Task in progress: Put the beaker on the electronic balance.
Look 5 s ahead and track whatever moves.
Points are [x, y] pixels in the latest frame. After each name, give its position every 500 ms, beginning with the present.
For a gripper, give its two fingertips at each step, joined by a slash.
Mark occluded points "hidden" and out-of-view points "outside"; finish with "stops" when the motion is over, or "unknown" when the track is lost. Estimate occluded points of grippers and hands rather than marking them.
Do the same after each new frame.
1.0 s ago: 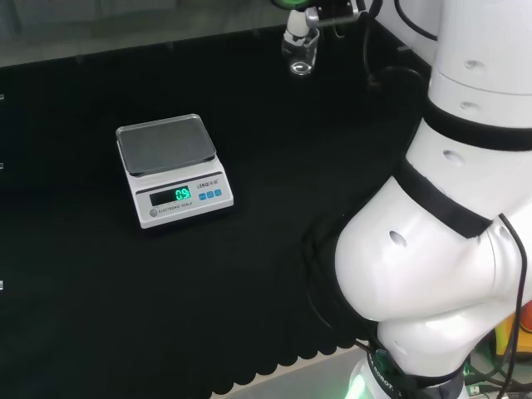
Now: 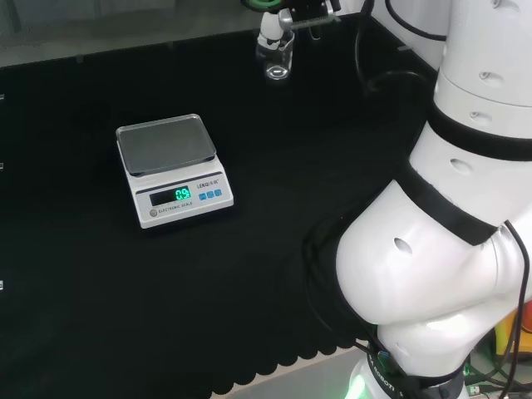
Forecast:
clear glass beaker: [278, 57] [250, 66] [212, 72] [177, 82] [162, 102] [167, 112] [169, 118] [168, 121] [167, 125] [167, 128] [167, 130]
two-finger robot gripper: [264, 58]/[291, 44] [238, 67]/[263, 53] [199, 73]/[225, 59] [164, 84]/[191, 69] [149, 104]/[175, 89] [153, 115]/[179, 99] [155, 121]/[182, 105] [155, 124]/[181, 108] [154, 127]/[181, 112] [152, 132]/[180, 115] [151, 136]/[180, 118]

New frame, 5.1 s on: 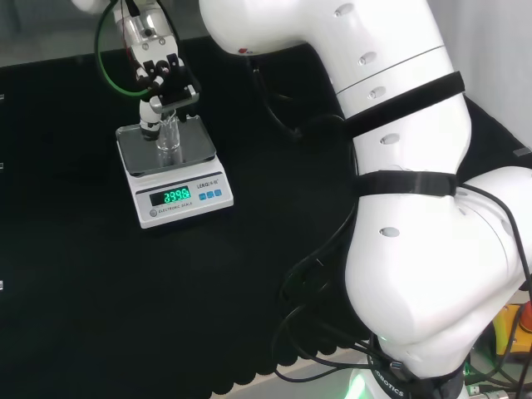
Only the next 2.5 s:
two-finger robot gripper: [150, 137]/[180, 119] [148, 135]/[180, 117] [146, 136]/[179, 117] [140, 138]/[175, 119] [121, 142]/[175, 115] [120, 124]/[175, 99]

